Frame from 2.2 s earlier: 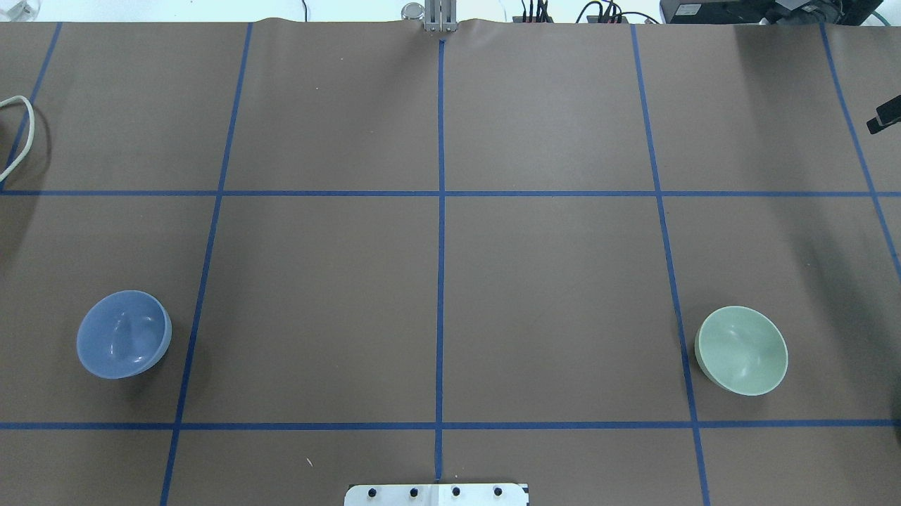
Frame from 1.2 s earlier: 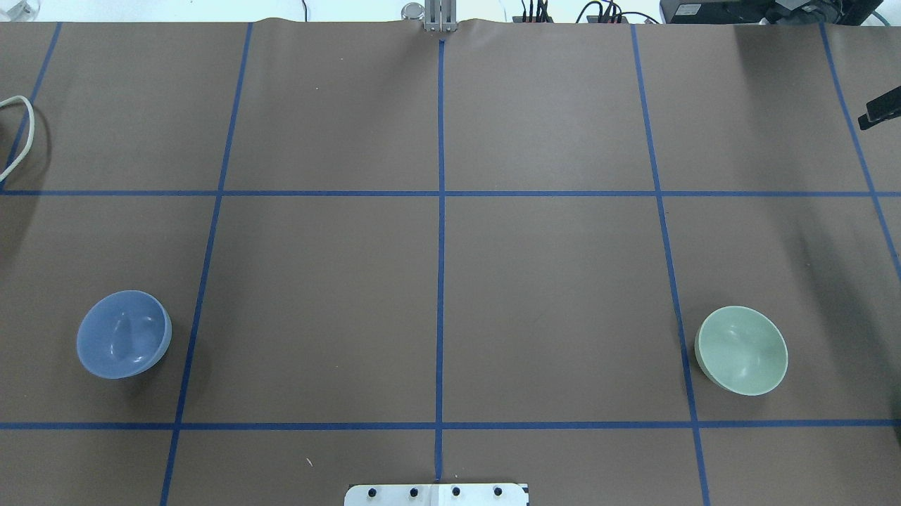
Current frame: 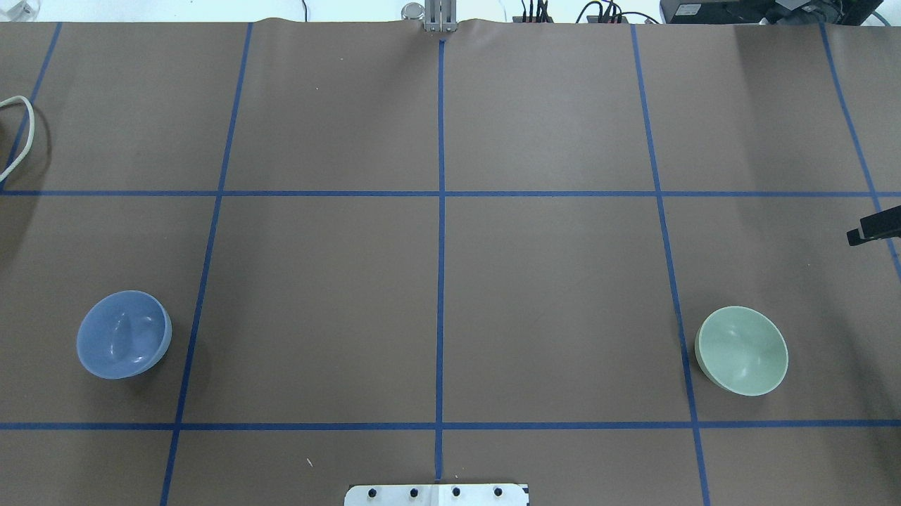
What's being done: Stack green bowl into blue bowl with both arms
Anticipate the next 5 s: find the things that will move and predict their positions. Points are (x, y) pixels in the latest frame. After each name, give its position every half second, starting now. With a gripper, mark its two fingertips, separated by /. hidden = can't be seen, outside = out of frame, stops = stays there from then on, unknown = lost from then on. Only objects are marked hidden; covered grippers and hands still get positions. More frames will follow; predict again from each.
blue bowl: (124, 335) (124, 335) (124, 335) (124, 335) (124, 335) (124, 335) (124, 335) (132, 331) (144, 314) (201, 288) (259, 261)
pale green bowl: (741, 350) (741, 350) (741, 350) (741, 350) (741, 350) (741, 350) (741, 350) (741, 350) (738, 344) (718, 307) (698, 271)
robot's left gripper: outside outside/(27, 224) (28, 260)/(79, 255) (44, 297)/(93, 292) (65, 315)/(114, 311) (69, 320)/(118, 316) (85, 320)/(115, 317) (99, 319)/(106, 318) (104, 320)/(106, 319) (126, 321)/(128, 321) (215, 268)/(217, 268)
robot's right gripper: (850, 239)/outside (792, 270)/(841, 272) (762, 288)/(811, 292) (766, 308)/(816, 310) (762, 326)/(812, 327) (753, 341)/(803, 341) (753, 346)/(794, 344) (767, 348)/(771, 348) (764, 349)/(768, 349) (758, 339)/(760, 339) (726, 282)/(728, 282)

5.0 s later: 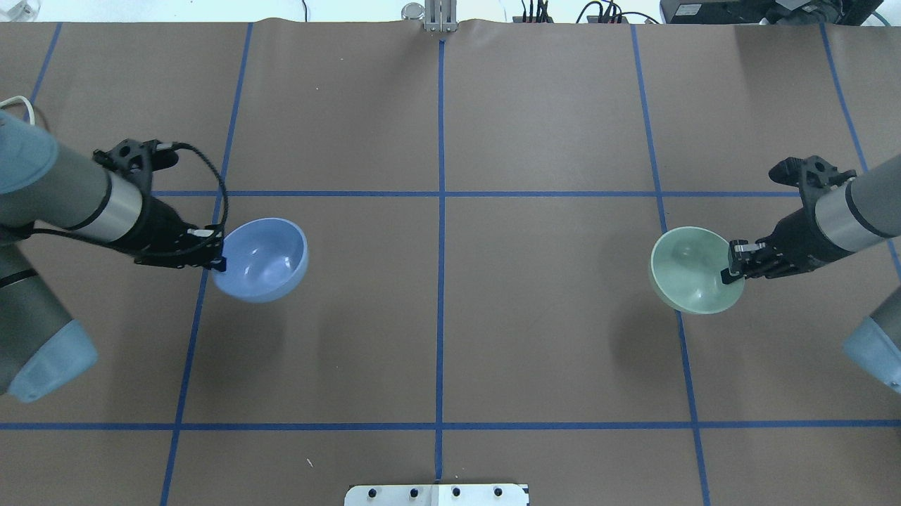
blue bowl: (260, 260) (372, 243) (429, 263) (447, 278) stops
pale green bowl: (697, 270) (640, 205) (594, 176) (581, 170) (579, 171) (536, 184) (469, 216) (441, 254) (447, 277) (446, 284) (449, 274)
robot's left gripper: (219, 266)/(221, 266) (334, 251)/(336, 251) (391, 273)/(393, 273) (407, 285)/(408, 284) (406, 285)/(413, 283) (312, 249)/(366, 239) (111, 193)/(165, 195) outside/(9, 204) outside outside outside
robot's right gripper: (724, 280)/(727, 280) (669, 214)/(671, 215) (622, 189)/(625, 190) (614, 187)/(617, 187) (614, 187)/(617, 188) (580, 198)/(583, 199) (506, 231)/(509, 232) (477, 270)/(479, 271) (489, 293)/(492, 294) (482, 296)/(485, 297) (484, 281)/(487, 281)

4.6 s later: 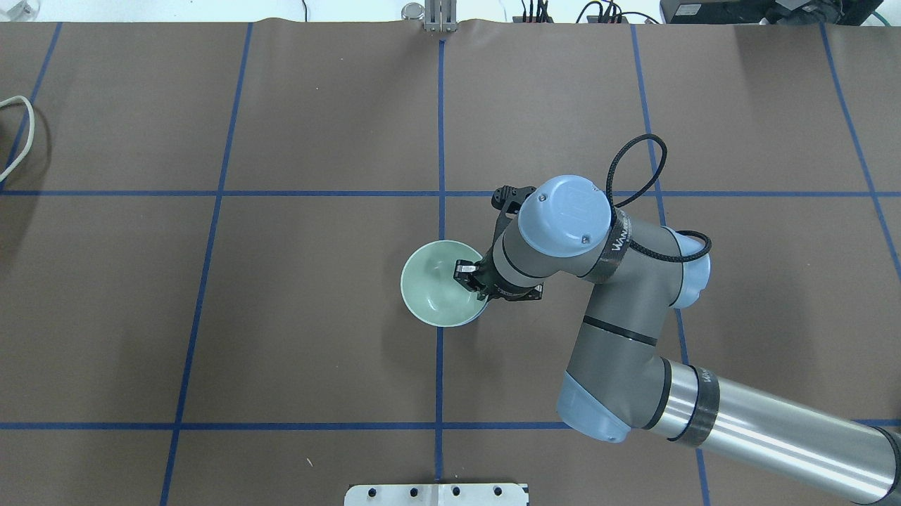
pale green bowl: (445, 284) (450, 271) (454, 259) (450, 266) (450, 274) stops
robot's right gripper: (482, 295)/(484, 296) (486, 276)/(489, 277) (491, 271)/(494, 271) (486, 279)/(489, 280) (484, 282)/(487, 283) (473, 282)/(499, 287) (475, 249)/(528, 259) (588, 157)/(640, 162) (729, 118)/(778, 117) (823, 109)/(871, 105) (876, 103)/outside

